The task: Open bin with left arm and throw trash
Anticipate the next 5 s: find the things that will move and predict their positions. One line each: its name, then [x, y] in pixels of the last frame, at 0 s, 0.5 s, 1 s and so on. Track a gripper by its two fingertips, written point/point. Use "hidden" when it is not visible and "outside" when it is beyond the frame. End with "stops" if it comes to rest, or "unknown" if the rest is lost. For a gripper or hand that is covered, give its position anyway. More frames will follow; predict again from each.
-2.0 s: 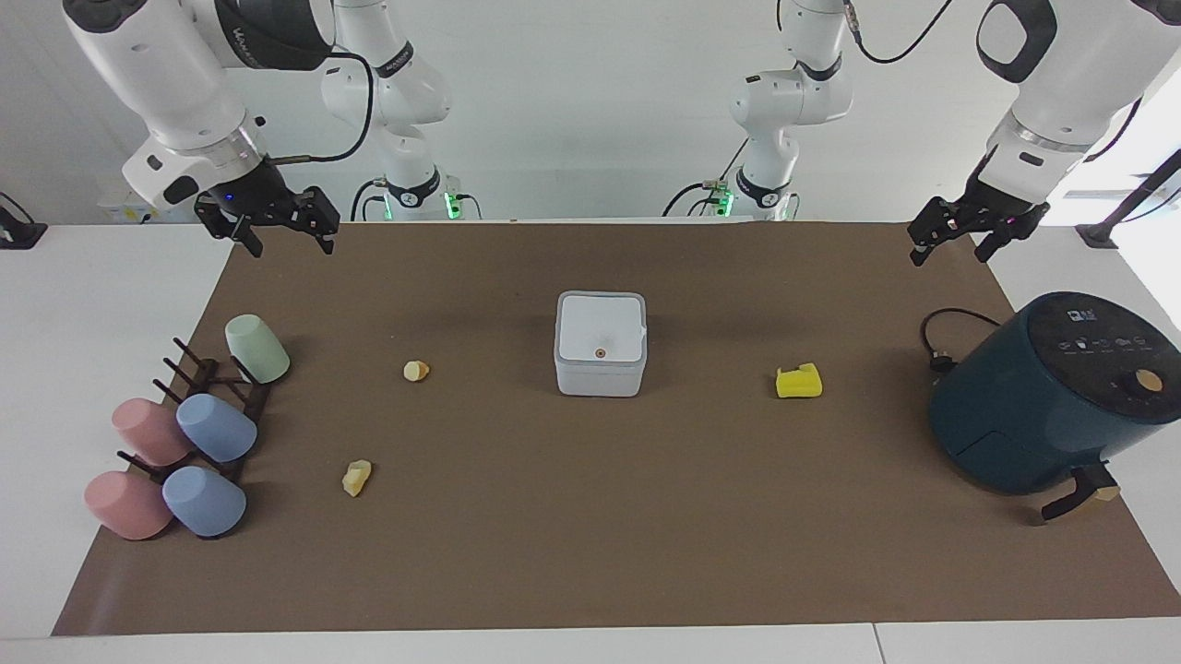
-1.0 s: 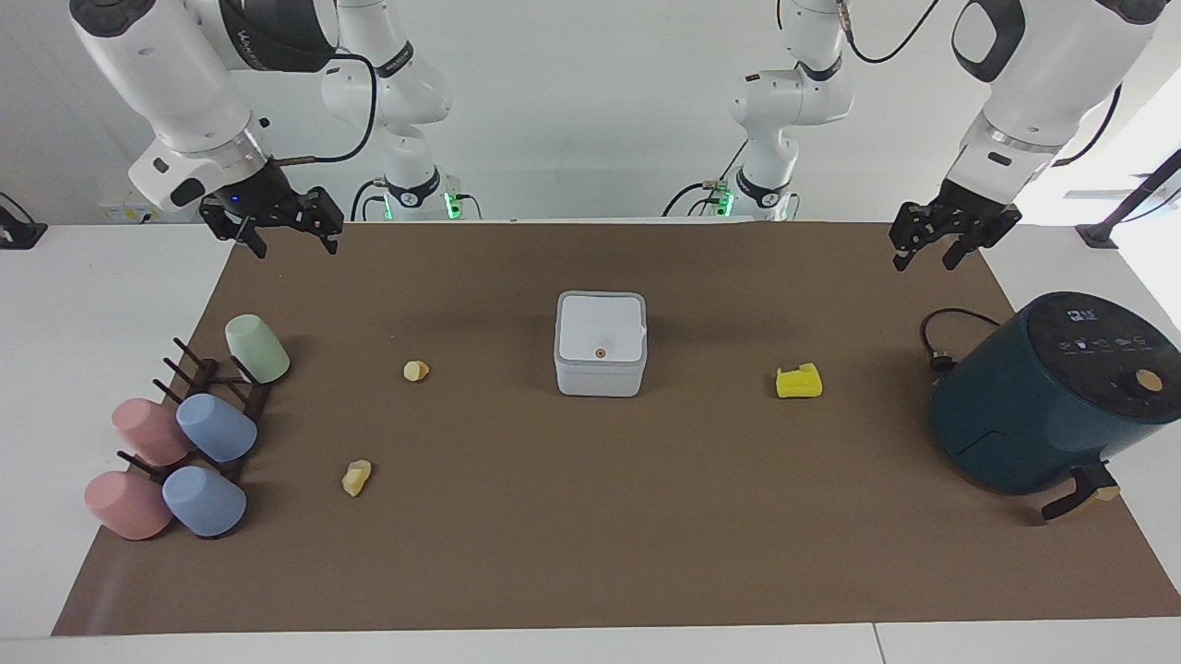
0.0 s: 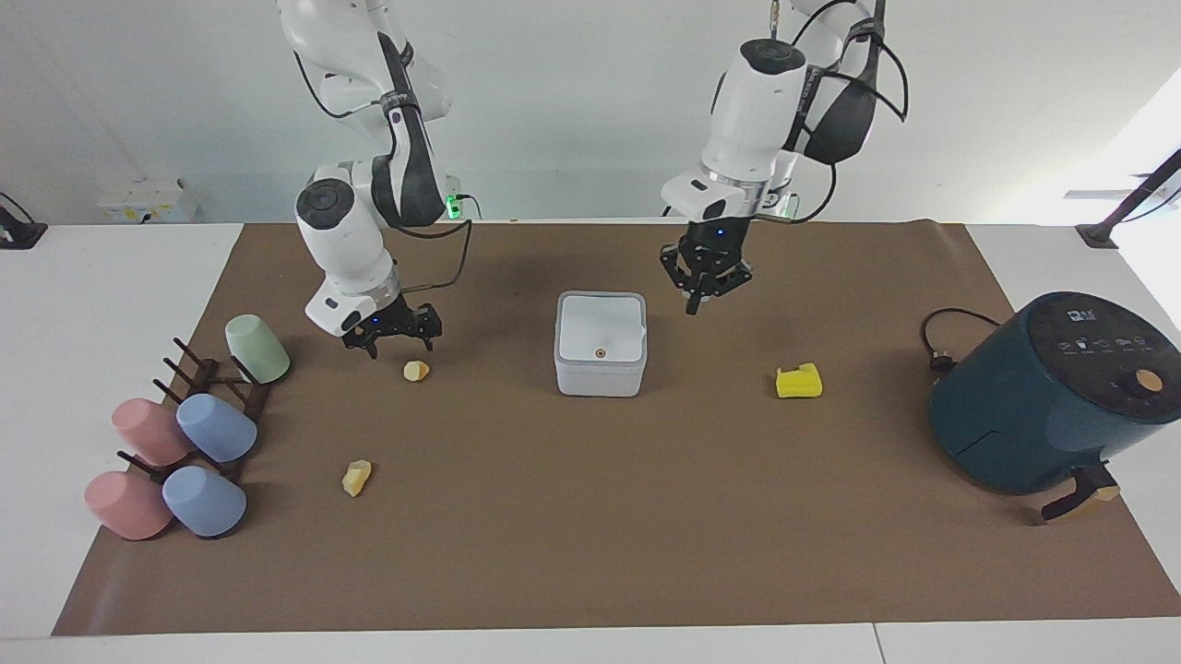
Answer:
small round beige scrap: [415, 371] [415, 371] [415, 370] [427, 363] [487, 340] [569, 317] [585, 315] hidden hidden hidden hidden
robot's left gripper: [690, 313]/[690, 313] [606, 350]/[606, 350] [601, 350]/[601, 350] [662, 298]/[663, 299] [772, 292]/[777, 291] [859, 293]/[909, 289] [900, 270]/[959, 265] [911, 266]/[971, 260] [850, 310]/[907, 308] [798, 366]/[849, 366] [785, 382]/[813, 382]
robot's right gripper: [377, 355]/[428, 348] [393, 372]/[439, 365] [412, 374]/[426, 371] [414, 365]/[417, 364] [503, 333]/[506, 333] [588, 309]/[590, 309] [578, 308]/[615, 312] [520, 335]/[567, 333] [426, 382]/[466, 376] [325, 452]/[374, 430] [331, 476]/[382, 445]

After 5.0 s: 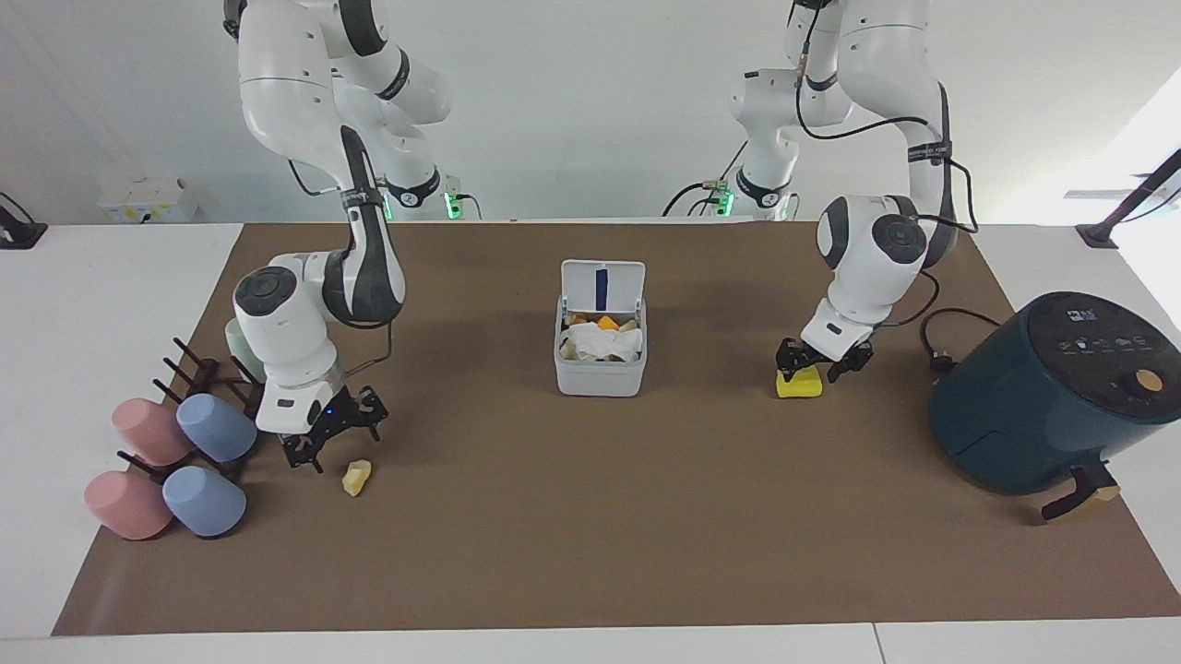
oblong beige scrap: [356, 478] [356, 478] [358, 478] [376, 461] [417, 417] [452, 388] [537, 351] [594, 327] stops
yellow block: [799, 382] [767, 376] [728, 352] [663, 332] [615, 341] [609, 342] stops
robot's left gripper: [785, 383]/[811, 382] [779, 378]/[780, 378] [767, 329]/[768, 329] [656, 334]/[657, 334] [624, 342]/[625, 342] [612, 325]/[635, 324] [678, 270]/[730, 266] [794, 287]/[845, 281] [893, 266]/[950, 263] [924, 244]/[985, 241] [924, 242]/[986, 239]
robot's right gripper: [331, 477]/[383, 446] [335, 488]/[386, 456] [342, 486]/[379, 462] [360, 475]/[364, 472] [413, 422]/[416, 420] [452, 385]/[456, 385] [530, 353]/[534, 354] [596, 324]/[599, 325] [595, 311]/[615, 320] [568, 309]/[615, 326] [423, 297]/[484, 301]

